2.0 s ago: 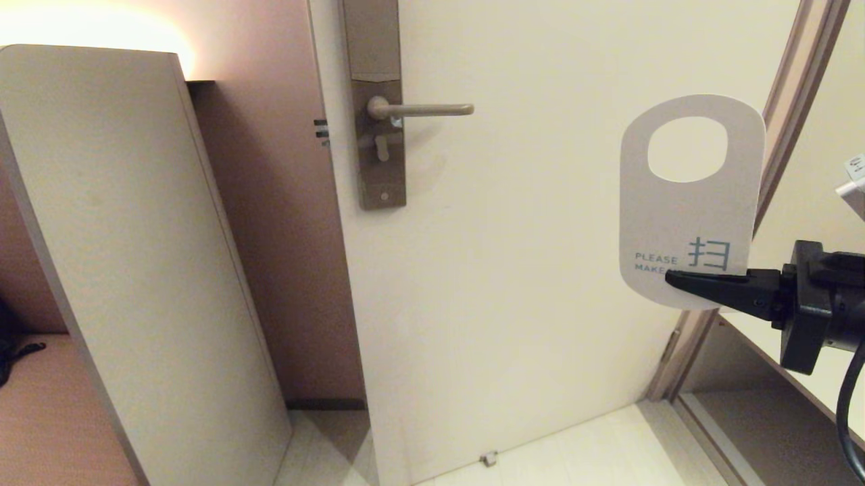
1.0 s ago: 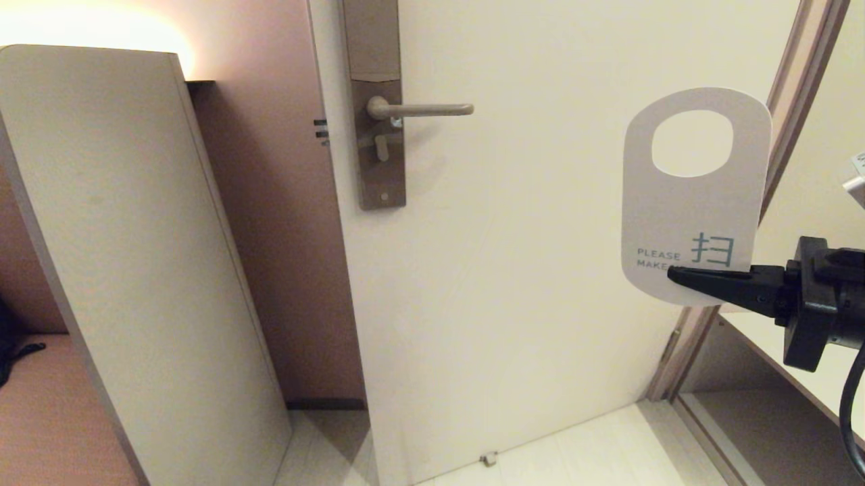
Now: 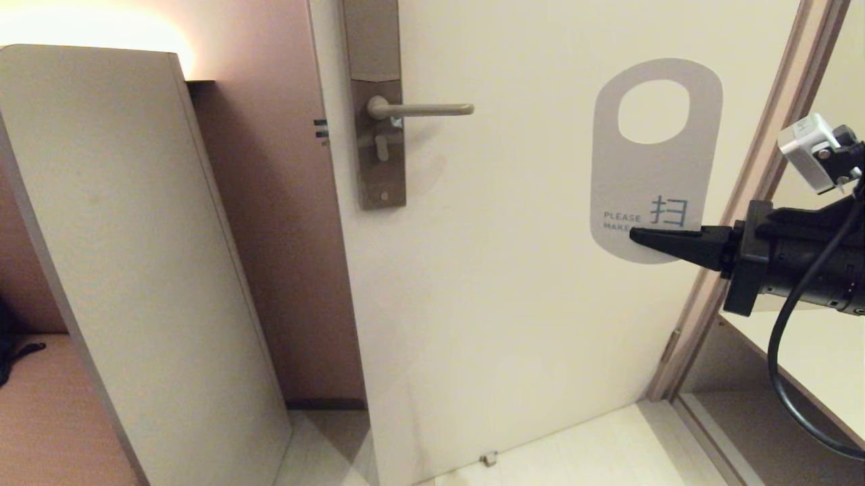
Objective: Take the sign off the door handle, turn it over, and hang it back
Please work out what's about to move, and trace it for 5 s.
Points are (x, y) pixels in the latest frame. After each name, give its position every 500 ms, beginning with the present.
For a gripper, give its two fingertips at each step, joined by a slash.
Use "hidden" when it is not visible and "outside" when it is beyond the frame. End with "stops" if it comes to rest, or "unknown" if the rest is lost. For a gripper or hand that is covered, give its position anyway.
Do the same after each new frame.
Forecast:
grey and blue door hanger sign: (654, 162) (646, 162) (640, 157) (632, 151) (626, 149) (628, 145) (625, 145) (625, 131) (611, 130) (585, 141) (566, 140)
robot's right gripper: (634, 229)/(635, 228) (626, 227)/(627, 226) (621, 223)/(622, 222) (615, 214)/(616, 213) (611, 211)/(612, 210) (612, 208)/(613, 207) (610, 211)/(611, 210) (605, 203)/(605, 203) (593, 195)/(594, 194) (568, 193)/(569, 192) (555, 188)/(556, 187)

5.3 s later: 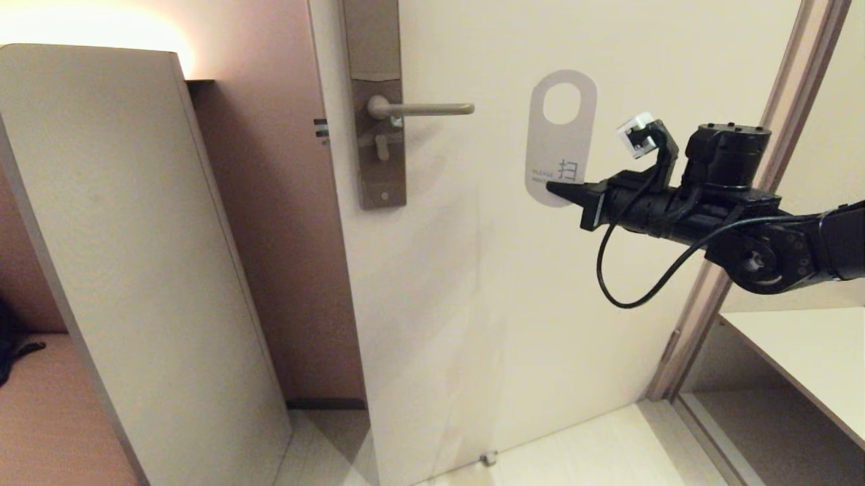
grey and blue door hanger sign: (560, 139) (534, 133) (511, 130) (502, 141) (492, 150) (480, 144) (475, 141) (473, 139) (462, 143) (439, 146) (426, 151)
robot's right gripper: (550, 182)/(551, 181) (525, 176)/(526, 176) (505, 170)/(506, 169) (498, 179)/(499, 179) (493, 187)/(494, 187) (479, 181)/(480, 181) (476, 179)/(477, 178) (476, 179)/(477, 178) (465, 183)/(466, 183) (443, 186)/(444, 186) (420, 194)/(421, 193)

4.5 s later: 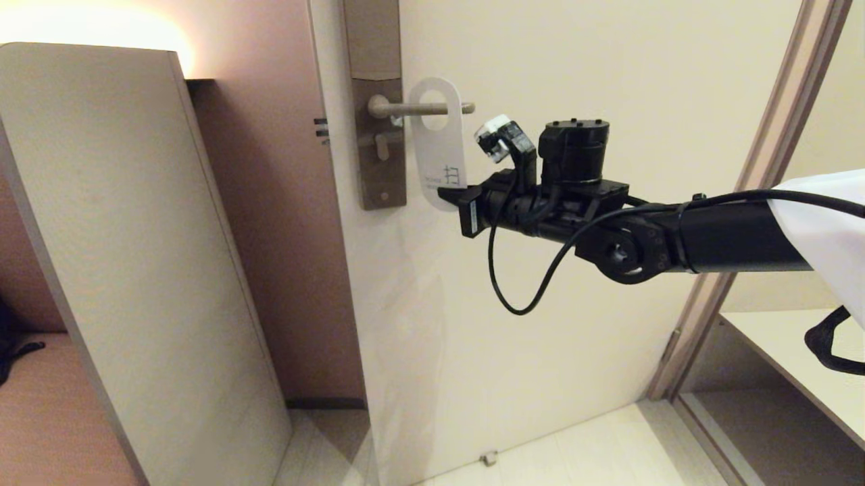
grey and blue door hanger sign: (438, 146) (425, 151) (414, 156) stops
robot's right gripper: (441, 187)/(442, 186) (419, 194)/(420, 194) (407, 204)/(408, 203) (398, 212)/(409, 205) (388, 224)/(423, 199) (393, 217)/(439, 186) (414, 202)/(464, 170) (416, 205)/(468, 171) (431, 197)/(455, 182) (441, 198)/(442, 197) (435, 190)/(436, 189)

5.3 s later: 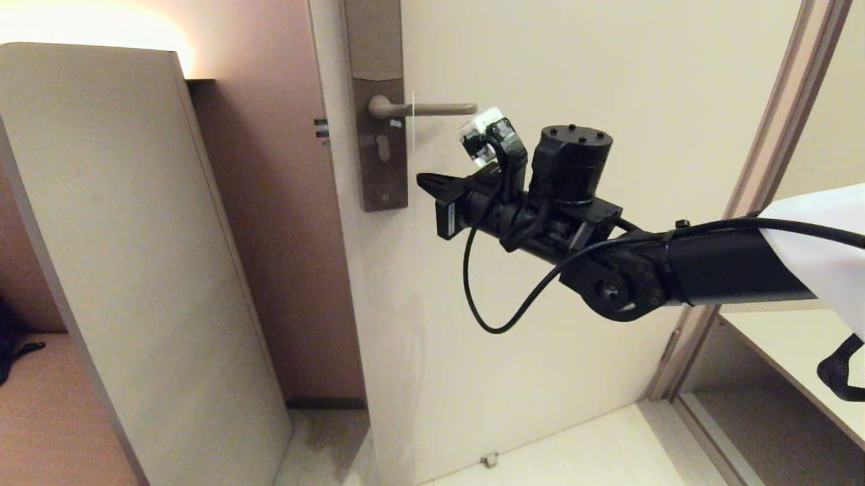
grey and blue door hanger sign: (414, 158) (409, 158) (415, 158) (416, 158) (417, 158) (412, 158) (393, 158) stops
robot's right gripper: (419, 174)/(420, 174) (367, 166)/(369, 165) (365, 157)/(366, 156) (409, 165)/(410, 164) (449, 137)/(450, 137) (429, 131)/(430, 130) (396, 139)/(397, 138) (385, 149)/(386, 148) (370, 166)/(371, 165) (363, 185)/(364, 184) (373, 190)/(374, 189)

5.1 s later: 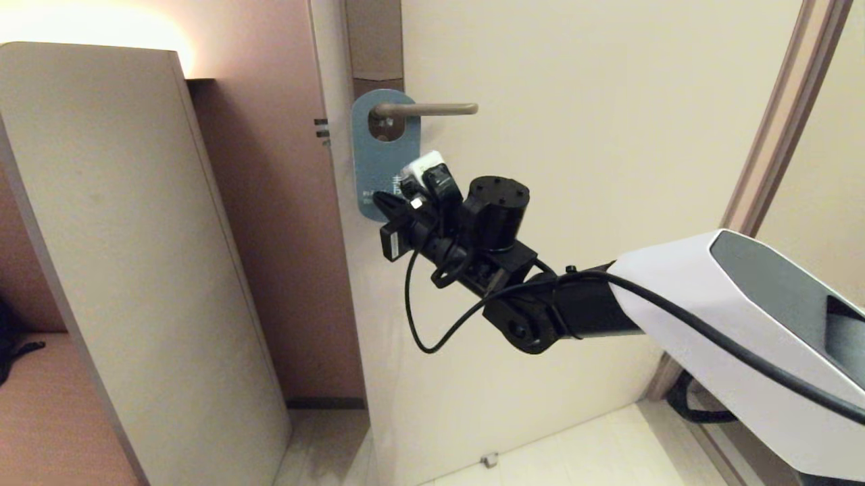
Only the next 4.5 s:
robot's right gripper: (376, 191)/(377, 190) (413, 181)/(415, 181) (518, 167)/(519, 166) (643, 189)/(644, 189) (688, 269)/(690, 268) (765, 401)/(767, 401) (825, 481)/(827, 480) outside outside outside

